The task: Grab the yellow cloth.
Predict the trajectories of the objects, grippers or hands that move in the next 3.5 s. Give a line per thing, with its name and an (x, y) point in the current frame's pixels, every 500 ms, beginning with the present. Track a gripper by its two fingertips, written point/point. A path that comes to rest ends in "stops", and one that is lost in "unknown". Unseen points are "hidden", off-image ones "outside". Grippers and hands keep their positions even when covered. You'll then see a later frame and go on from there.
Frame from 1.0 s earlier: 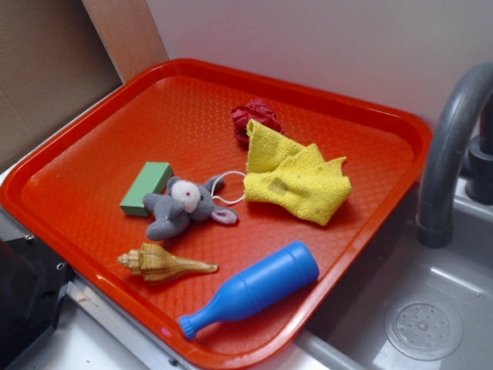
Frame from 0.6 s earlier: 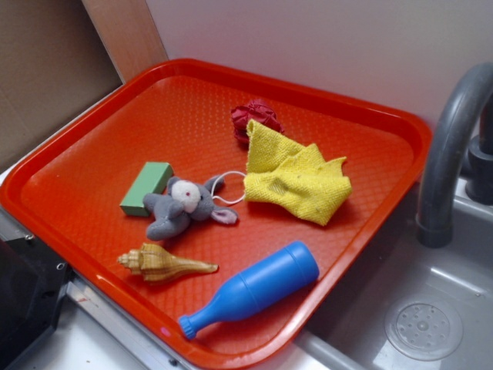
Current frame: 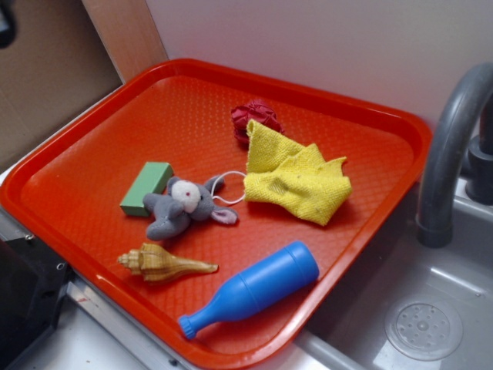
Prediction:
yellow cloth: (295, 175) (295, 175) (295, 175) (295, 176) (288, 163) (271, 127) (210, 63) (151, 6)
robot's right gripper: (24, 18)/(24, 44) (146, 2)/(135, 50) (230, 66)/(214, 118) (275, 129)/(258, 174) (298, 180)/(287, 213) (271, 147)/(272, 165) (217, 44)/(228, 53) (133, 4)/(144, 11)

